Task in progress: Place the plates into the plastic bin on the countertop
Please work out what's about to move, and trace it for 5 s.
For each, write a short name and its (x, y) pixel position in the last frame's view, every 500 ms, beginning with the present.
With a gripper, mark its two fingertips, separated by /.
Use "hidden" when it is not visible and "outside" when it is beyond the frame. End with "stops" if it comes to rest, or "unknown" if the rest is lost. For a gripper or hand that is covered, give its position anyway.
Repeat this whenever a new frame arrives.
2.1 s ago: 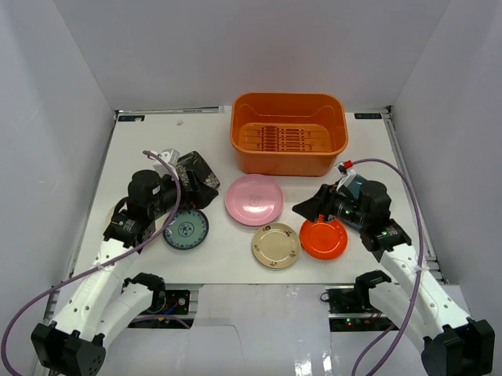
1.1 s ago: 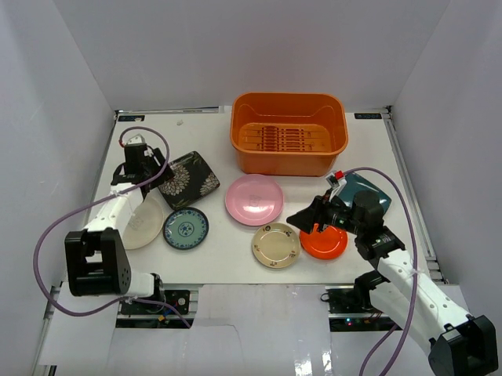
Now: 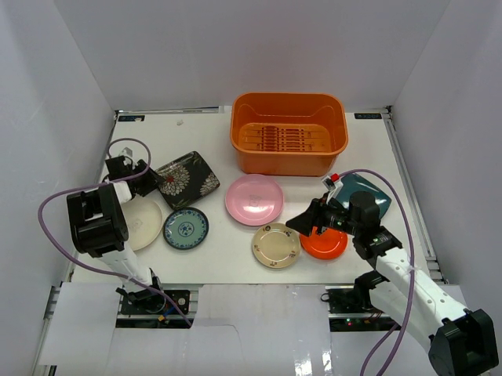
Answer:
black square floral plate: (187, 180) (190, 179) (189, 171) (184, 152) (187, 129) (226, 148) (235, 151) (270, 129) (287, 125) (280, 137) (276, 139)
robot's left gripper: (157, 185)/(164, 179) (164, 181)/(166, 179) (163, 169)/(164, 168) (155, 158)/(156, 157) (157, 125)/(157, 125) (197, 136)/(198, 135) (204, 139)/(205, 138) (205, 161)/(216, 156) (213, 181)/(227, 176) (210, 191)/(226, 185) (211, 196)/(229, 190)
robot's right gripper: (286, 223)/(294, 218) (284, 222)/(293, 218) (277, 210)/(286, 206) (263, 185)/(275, 179) (247, 144)/(262, 137) (249, 141)/(266, 134) (255, 143)/(255, 143) (296, 122)/(296, 122) (307, 119)/(308, 120) (294, 134)/(299, 135) (288, 128)/(308, 130)

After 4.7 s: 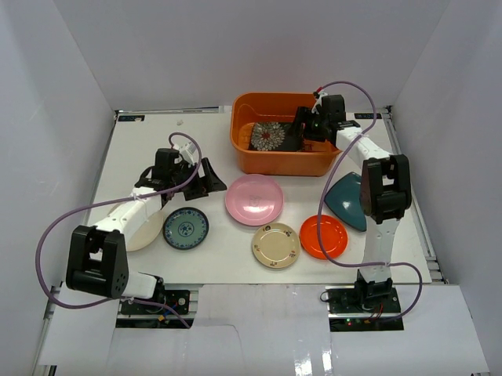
teal square plate: (358, 201) (358, 201) (358, 201) (358, 201) (357, 198) (358, 191) (365, 182) (364, 137) (323, 116) (285, 128) (285, 137)
robot's left gripper: (209, 193)/(226, 187) (214, 196)/(233, 193) (220, 186)/(240, 189) (220, 185)/(240, 188) (220, 185)/(240, 189) (219, 189)/(239, 190) (218, 194)/(239, 192) (216, 194)/(237, 191) (215, 194)/(234, 192) (215, 202)/(234, 199) (219, 200)/(235, 198)
robot's right gripper: (288, 133)/(305, 136) (291, 116)/(311, 118) (379, 176)/(380, 177) (369, 216)/(375, 231) (361, 215)/(362, 224) (366, 210)/(366, 210) (370, 207)/(370, 207) (402, 159)/(402, 159) (325, 120)/(325, 120) (303, 134)/(303, 134) (297, 132)/(311, 143)

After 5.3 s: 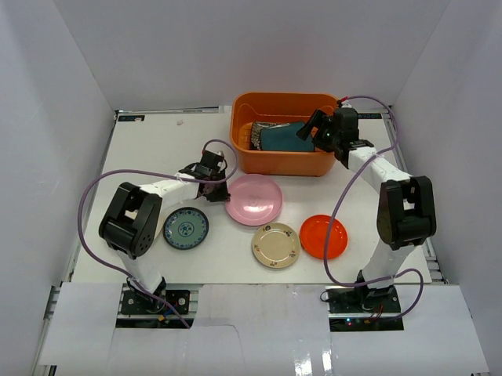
pink round plate: (253, 200) (247, 193) (258, 164) (278, 129) (285, 133) stops
cream round plate: (133, 224) (133, 224) (133, 224) (133, 224) (133, 224) (133, 224) (133, 224) (133, 224) (134, 224) (135, 222) (183, 144)
robot's left gripper: (226, 199)/(228, 198) (220, 191)/(220, 191) (224, 167)/(224, 167) (258, 117)/(258, 117) (256, 126)/(265, 123) (253, 120)/(273, 116) (182, 129)/(206, 131) (180, 178)/(201, 183) (181, 187)/(204, 193) (180, 179)/(203, 184) (170, 162)/(194, 162)
robot's right gripper: (298, 133)/(316, 142) (304, 130)/(325, 134) (319, 181)/(319, 181) (315, 201)/(315, 201) (308, 206)/(308, 206) (298, 202)/(299, 202) (211, 205)/(217, 201) (153, 202)/(164, 193) (157, 212)/(162, 208) (155, 203)/(155, 203) (221, 112)/(221, 112)

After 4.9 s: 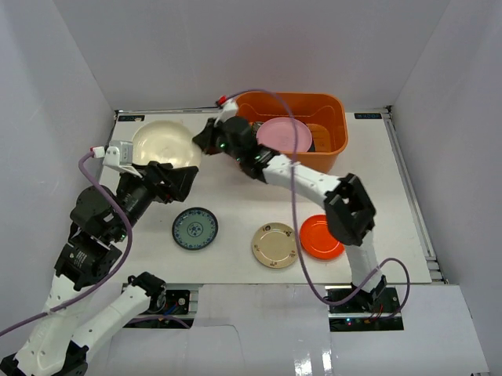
cream round plate: (166, 150) (272, 114) (285, 133) stops
small blue patterned plate: (195, 229) (195, 229) (195, 229) (195, 229) (202, 224) (207, 223) (220, 171) (272, 131) (285, 130) (284, 138) (284, 138)
small orange plate: (323, 237) (323, 237) (323, 237) (323, 237) (323, 237) (323, 237) (316, 231) (313, 223) (306, 204) (302, 162) (298, 131)
robot's left gripper: (172, 163)/(196, 165) (184, 198)/(208, 191) (167, 236)/(186, 220) (172, 244)/(187, 228) (184, 235)/(188, 229) (190, 230)/(190, 230) (196, 178)/(196, 178) (253, 132)/(253, 132) (267, 128)/(267, 128) (263, 119)/(278, 116) (220, 127)/(243, 125)
robot's right gripper: (195, 139)/(195, 139) (302, 110)/(302, 110) (307, 127)/(313, 128) (295, 123)/(313, 127) (322, 194)/(331, 198) (335, 230)/(352, 244) (333, 235)/(337, 239) (333, 228)/(333, 228) (326, 205)/(326, 205) (326, 163)/(326, 163) (320, 130)/(320, 130)

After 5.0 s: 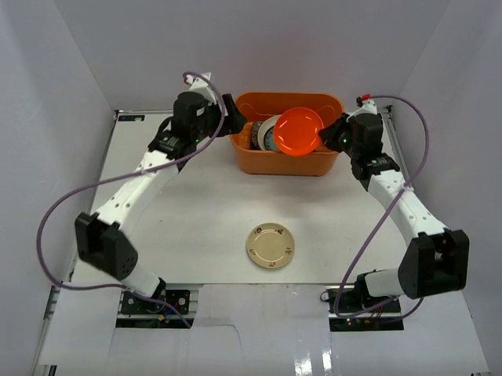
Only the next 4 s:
small orange plate: (299, 132) (293, 128) (287, 136) (284, 140) (284, 140) (284, 140) (284, 140) hidden hidden
small beige flowered plate: (271, 246) (271, 246) (271, 246) (274, 238) (281, 222) (306, 129) (289, 126) (284, 136) (284, 139)
robot's left gripper: (223, 123)/(246, 121) (221, 223)/(242, 221) (241, 233)/(257, 233) (254, 239)/(255, 239) (257, 219)/(257, 219) (288, 108)/(288, 108) (264, 123)/(264, 123) (260, 119)/(281, 114) (219, 116)/(245, 123)
robot's right gripper: (320, 132)/(320, 132) (313, 126)/(313, 126) (304, 120)/(322, 126) (309, 156)/(325, 160) (316, 213)/(317, 213) (311, 233)/(311, 233) (309, 234)/(309, 234) (306, 222)/(315, 221) (325, 186)/(347, 187)

